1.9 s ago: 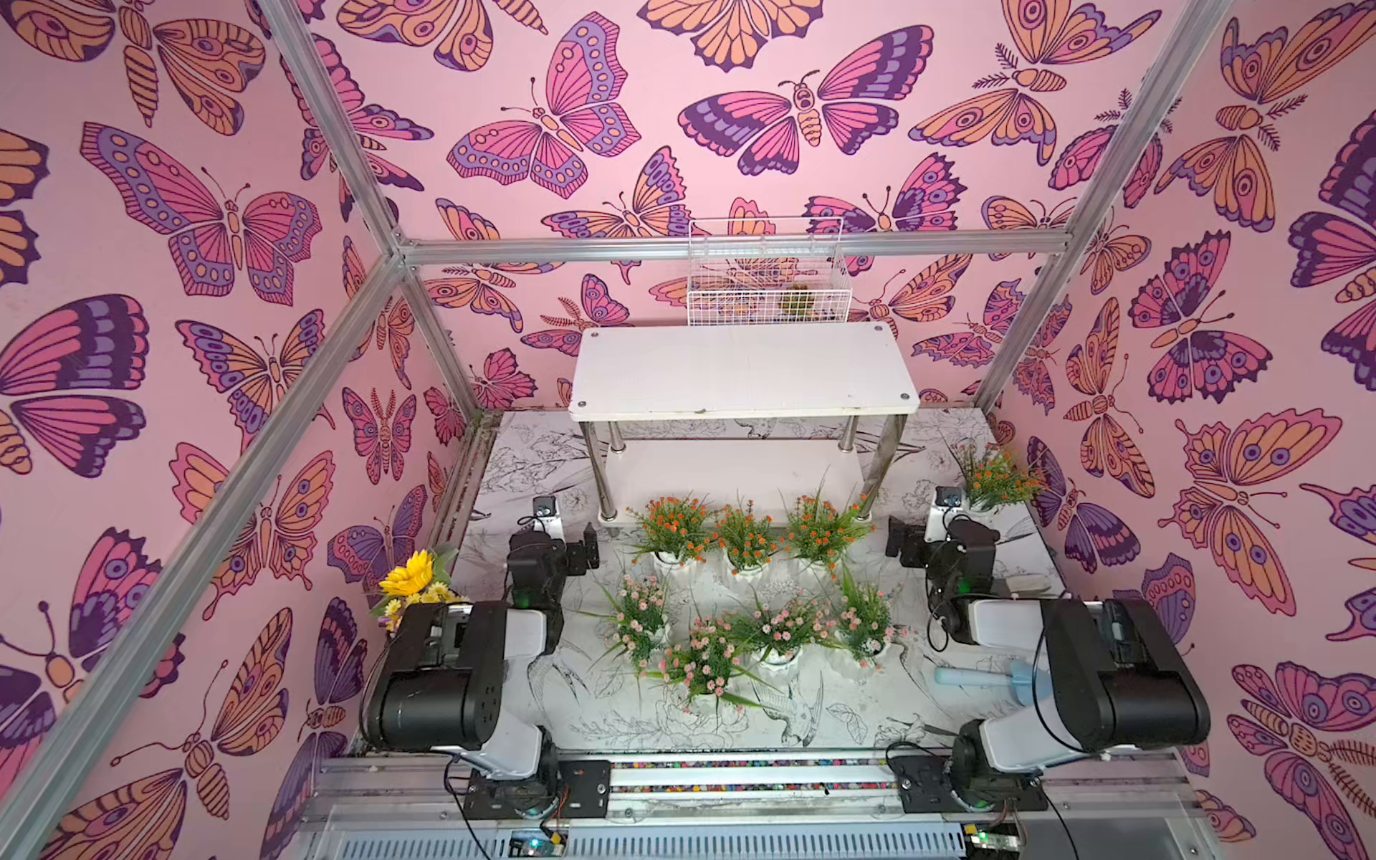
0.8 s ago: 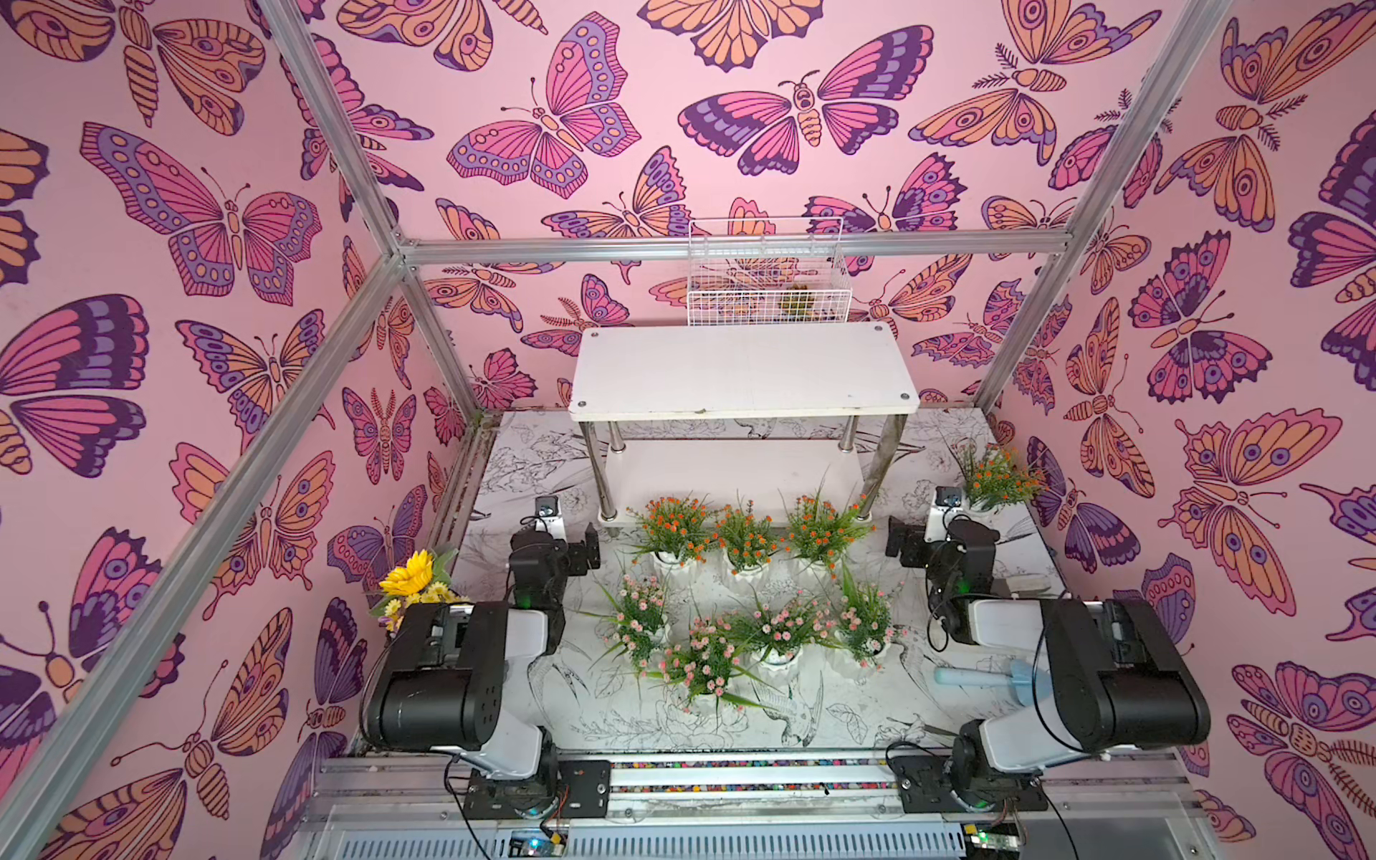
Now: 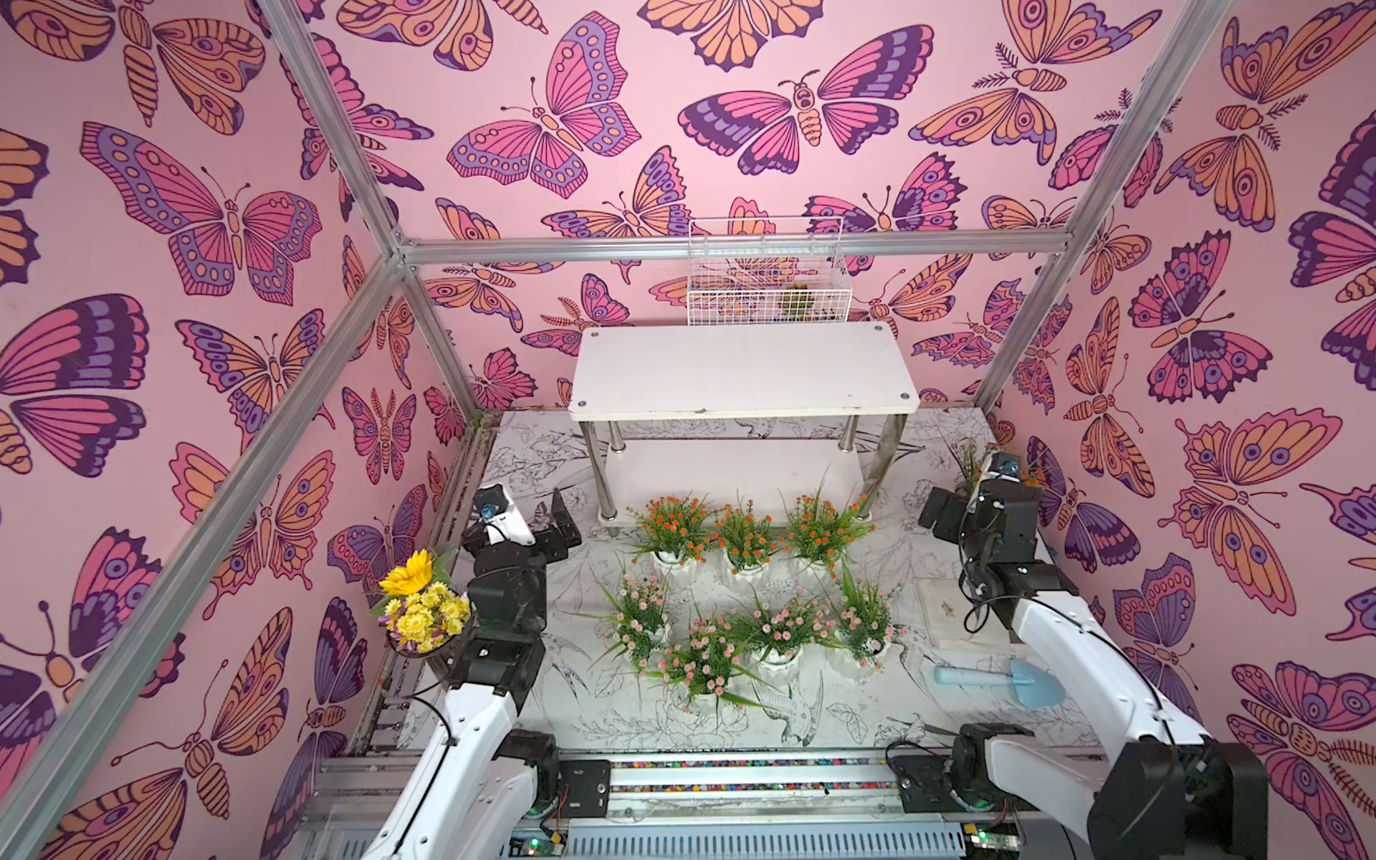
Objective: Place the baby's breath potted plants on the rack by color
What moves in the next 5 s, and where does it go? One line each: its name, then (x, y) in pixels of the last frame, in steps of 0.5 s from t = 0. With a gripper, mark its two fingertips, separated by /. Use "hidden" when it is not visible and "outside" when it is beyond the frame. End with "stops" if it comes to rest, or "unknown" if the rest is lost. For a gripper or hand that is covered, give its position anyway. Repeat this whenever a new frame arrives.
pink baby's breath in white pot: (862, 626) (862, 626) (862, 626) (862, 626) (862, 626) (862, 626) (872, 611) (870, 586) (850, 545) (827, 529) (813, 529)
robot's left gripper: (495, 509)/(558, 492) (571, 506)/(626, 510) (596, 507)/(648, 522) (611, 515)/(661, 532) (617, 517)/(668, 536) (624, 518)/(673, 537) (632, 518)/(680, 538) (642, 520)/(688, 545) (681, 528)/(722, 566) (737, 541)/(776, 596) (782, 526)/(821, 586)
robot's right gripper: (934, 493)/(990, 511) (938, 543)/(988, 567) (916, 605)/(952, 623) (895, 632)/(918, 640) (880, 633)/(897, 637) (879, 634)/(883, 635) (888, 635)/(893, 636) (894, 598)/(899, 598) (887, 532)/(893, 531) (851, 530)/(855, 530) (836, 530)/(840, 530)

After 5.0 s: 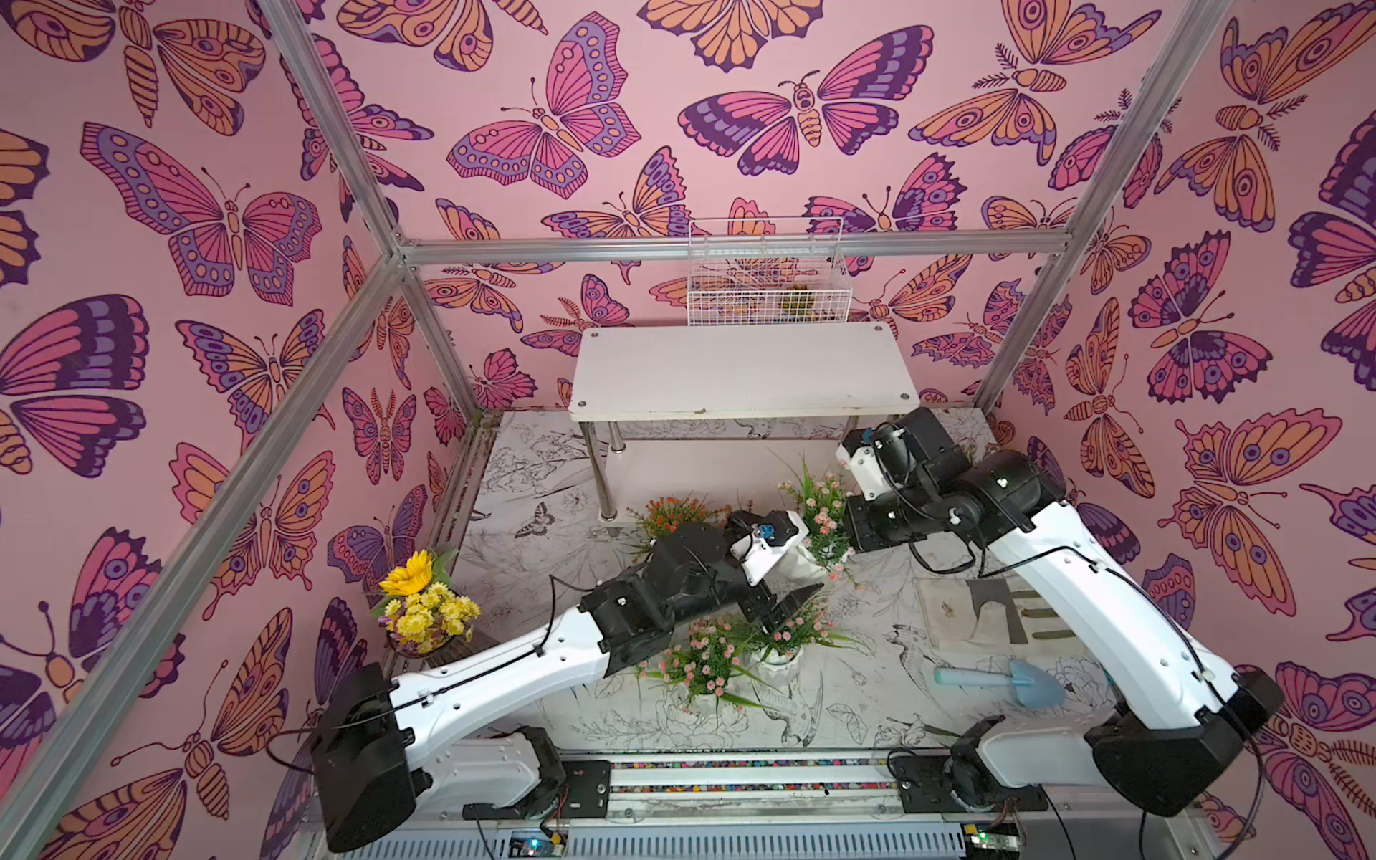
pink baby's breath in white pot: (813, 529) (811, 531) (811, 531) (809, 531) (799, 521) (783, 501) (740, 439) (691, 389) (642, 339) (630, 327) (627, 330)
robot's left gripper: (782, 526)/(821, 586) (794, 515)/(835, 573) (802, 513)/(839, 564) (800, 513)/(838, 564) (785, 508)/(824, 555) (761, 486)/(805, 529) (720, 431)/(774, 470) (672, 369)/(732, 397) (619, 336)/(679, 346) (614, 327)/(670, 330) (606, 326)/(663, 327)
robot's right gripper: (836, 530)/(840, 530) (830, 532)/(835, 531) (828, 532)/(832, 531) (826, 531)/(830, 530) (831, 519)/(842, 517) (868, 531)/(885, 529) (875, 555)/(894, 554) (873, 559)/(890, 559) (877, 565)/(895, 564) stops

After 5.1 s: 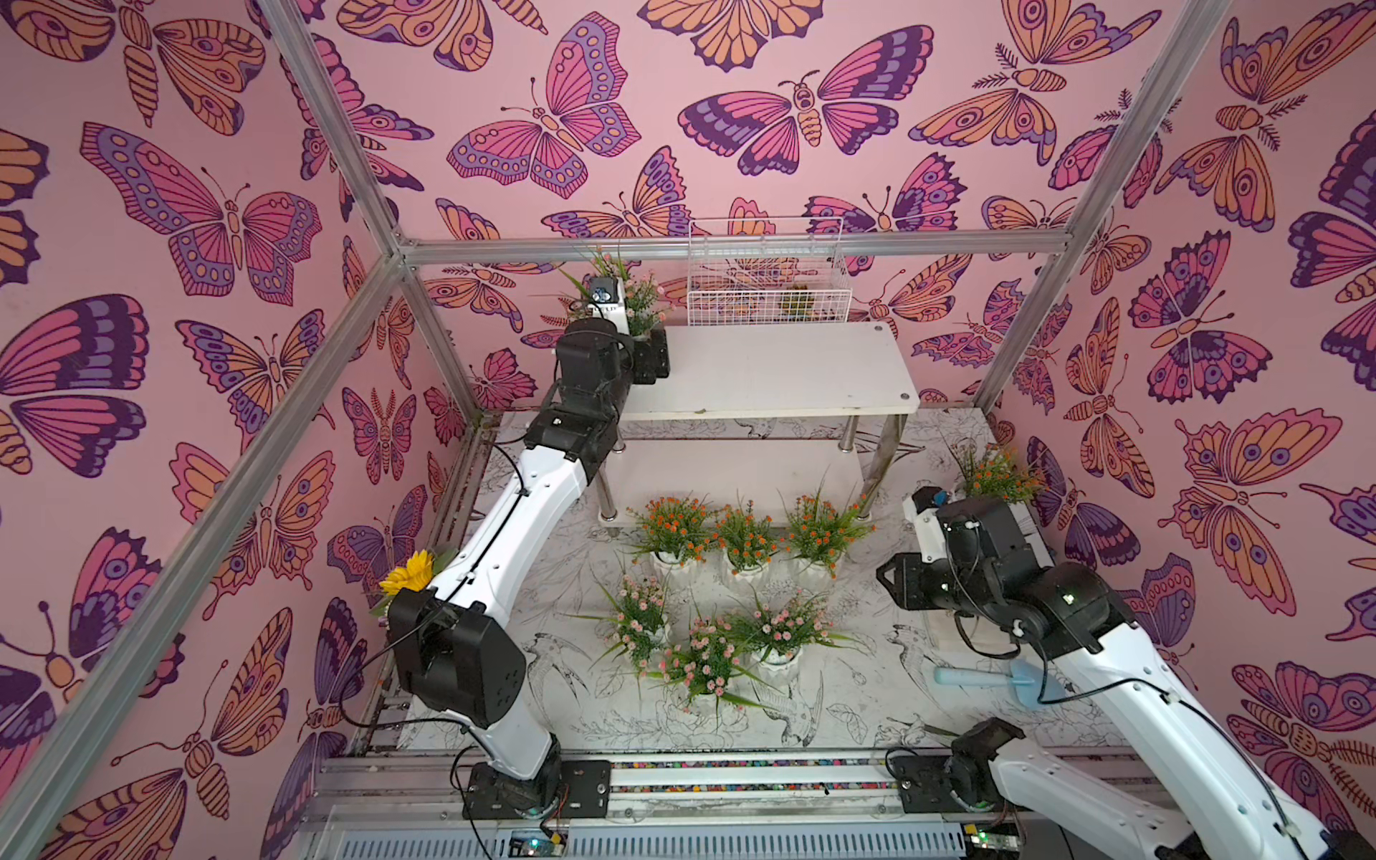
pink baby's breath in white pot: (780, 636) (780, 636) (780, 636) (780, 636) (780, 636) (780, 636) (780, 636) (780, 636) (780, 636) (782, 634) (821, 610)
robot's left gripper: (606, 326)/(662, 327) (607, 322)/(669, 323) (598, 332)/(662, 335) (618, 392)/(685, 409) (687, 493)/(742, 531) (689, 526)/(742, 565) (678, 524)/(734, 561) (676, 525)/(731, 562) (676, 527)/(731, 564) (676, 530)/(731, 567) (692, 539)/(743, 580)
robot's right gripper: (877, 572)/(895, 572) (873, 571)/(894, 571) (871, 569)/(895, 569) (870, 593)/(896, 593) (843, 653)/(863, 652) (809, 649)/(825, 647) (802, 645)/(814, 644) (796, 641)/(805, 640) (793, 636)/(799, 636) (800, 633)/(805, 633) (846, 609)/(851, 609)

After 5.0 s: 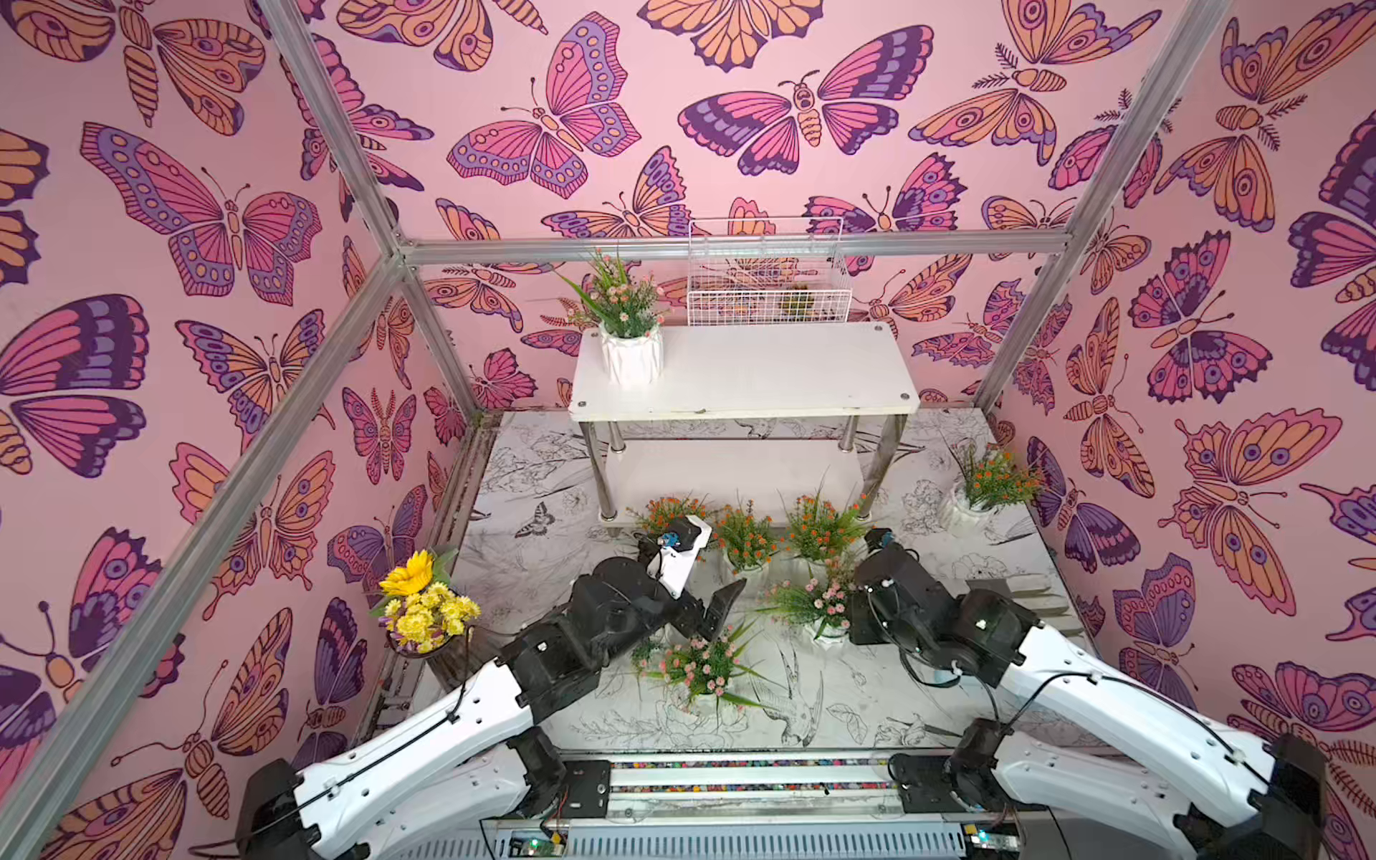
pink baby's breath in white pot: (823, 608) (839, 562) (828, 552) (826, 551) (824, 549) (814, 522) (799, 443) (770, 374) (737, 332) (726, 329) (718, 331)
robot's left gripper: (694, 540)/(744, 581) (728, 558)/(770, 611) (795, 553)/(833, 613) (809, 545)/(849, 601) (808, 543)/(847, 593) (787, 527)/(829, 572) (769, 448)/(821, 490) (738, 387)/(794, 415) (709, 358)/(767, 374) (694, 342)/(753, 349) (688, 340)/(752, 346)
robot's right gripper: (849, 607)/(853, 607) (867, 556)/(871, 556) (844, 556)/(848, 555) (842, 554)/(846, 554) (840, 551)/(844, 551) (861, 543)/(875, 544) (877, 582)/(893, 584) (874, 588)/(890, 590) (875, 595)/(891, 597) stops

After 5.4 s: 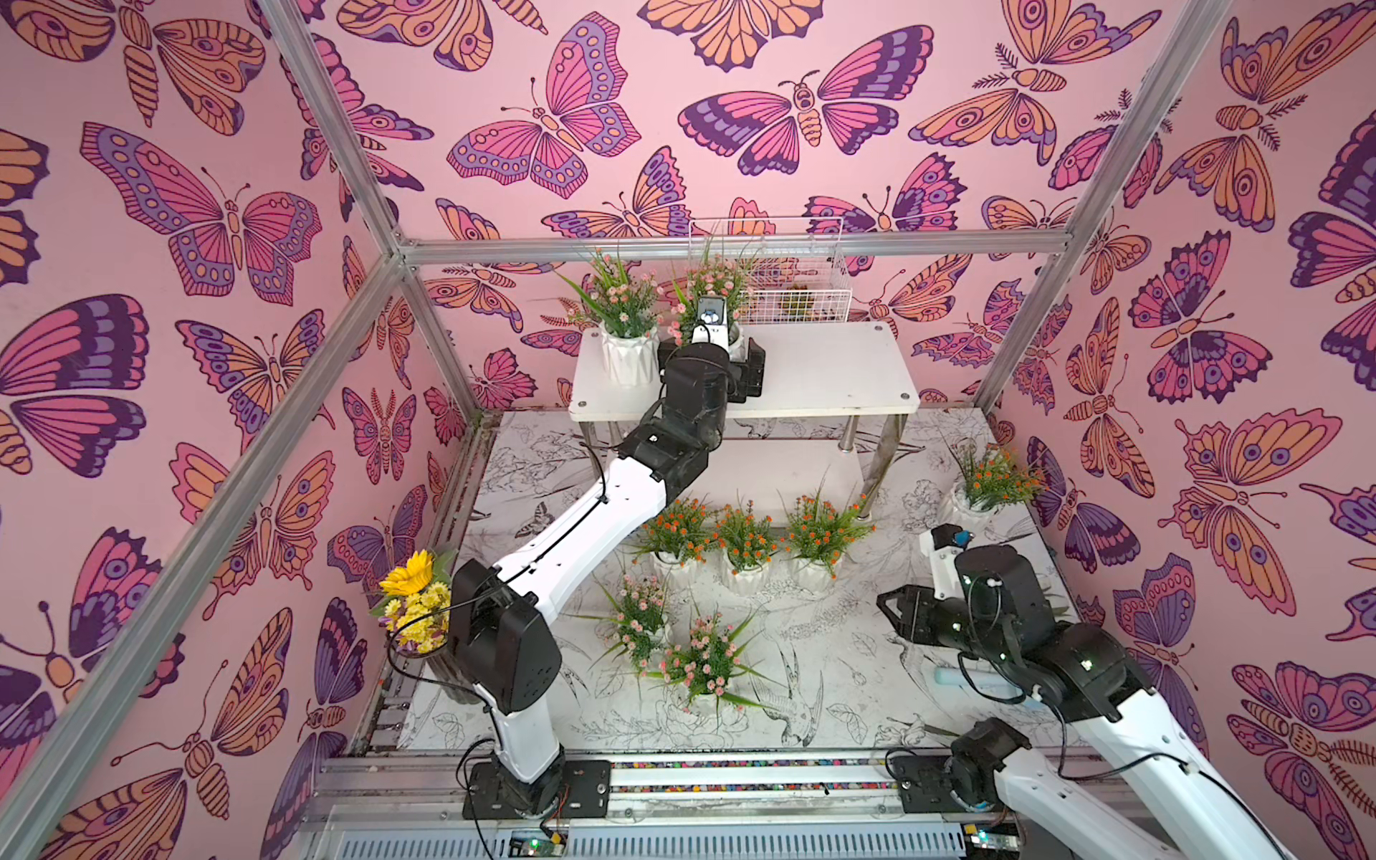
pink baby's breath in white pot: (705, 664) (705, 664) (705, 664) (705, 664) (705, 664) (705, 664) (705, 664) (709, 660) (761, 636) (817, 604) (832, 574)
robot's left gripper: (689, 337)/(754, 343) (680, 339)/(748, 348) (692, 419)/(758, 444) (696, 514)/(752, 549) (663, 524)/(723, 551) (654, 526)/(715, 551) (652, 527)/(713, 553) (647, 527)/(708, 552) (652, 529)/(713, 556) (684, 539)/(738, 578) (730, 569)/(769, 623)
robot's right gripper: (877, 599)/(894, 602) (874, 597)/(891, 600) (849, 609)/(866, 611) (785, 645)/(802, 642) (739, 648)/(755, 643) (726, 657)/(739, 652) (720, 658)/(729, 656) (724, 651)/(729, 650) (785, 630)/(789, 629) (845, 610)/(849, 610) (856, 568)/(860, 568)

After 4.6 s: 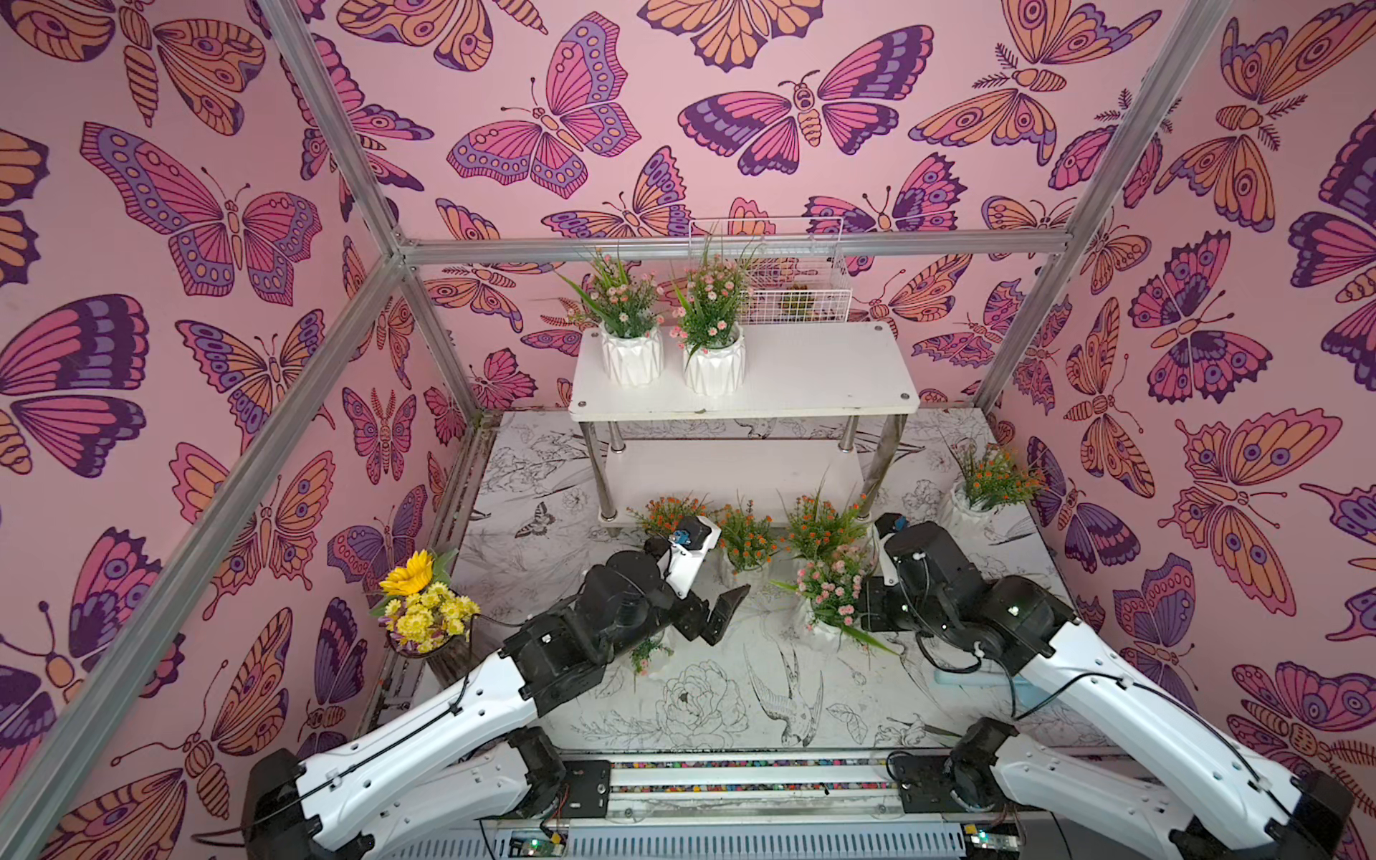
pink baby's breath in white pot: (832, 596) (832, 567) (823, 565) (823, 565) (824, 563) (825, 559) (824, 554) (820, 545) (822, 496) (829, 431) (845, 393)
robot's left gripper: (698, 546)/(748, 588) (743, 572)/(779, 628) (782, 569)/(817, 627) (800, 561)/(839, 615) (800, 556)/(840, 610) (799, 555)/(839, 604) (794, 555)/(835, 602) (782, 547)/(825, 592) (785, 498)/(833, 540) (792, 438)/(846, 477) (810, 403)/(865, 439)
robot's right gripper: (851, 598)/(855, 598) (850, 568)/(854, 568) (840, 570)/(844, 570) (840, 566)/(844, 566) (838, 563)/(842, 563) (835, 558)/(839, 559) (832, 560)/(836, 560) (852, 552)/(860, 554) (868, 578)/(878, 580) (866, 592)/(875, 595) (867, 595)/(875, 598)

